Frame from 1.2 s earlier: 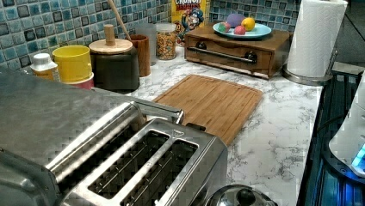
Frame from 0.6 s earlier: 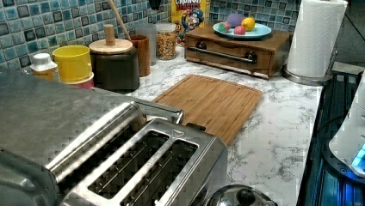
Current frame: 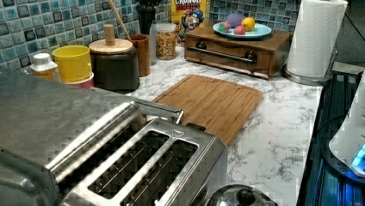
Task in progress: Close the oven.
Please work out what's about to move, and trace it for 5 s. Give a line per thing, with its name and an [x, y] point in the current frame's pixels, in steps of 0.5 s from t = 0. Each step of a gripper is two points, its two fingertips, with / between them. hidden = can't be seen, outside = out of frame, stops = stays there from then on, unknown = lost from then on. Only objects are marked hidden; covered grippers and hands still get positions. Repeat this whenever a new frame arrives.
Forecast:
toaster oven door: [122, 125] [122, 125] [122, 125] [122, 125] [122, 125] [122, 125] [122, 125] [122, 125] [121, 124] [118, 121] [112, 116]
black robot gripper: [143, 35]/[147, 35] [151, 61]/[156, 62] [146, 74]/[151, 75] [145, 86]/[149, 88] [146, 98]/[151, 100] [145, 104]/[149, 106] [145, 106]/[149, 108] [146, 107]/[150, 108] [145, 106]/[150, 107] [141, 99]/[146, 100] [129, 89]/[134, 90]

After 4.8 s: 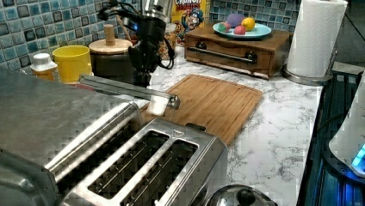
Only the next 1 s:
toaster oven door: [116, 118] [106, 113] [90, 114]
black robot gripper: [139, 93]/[143, 95] [115, 81]/[120, 83] [82, 89]/[87, 91]

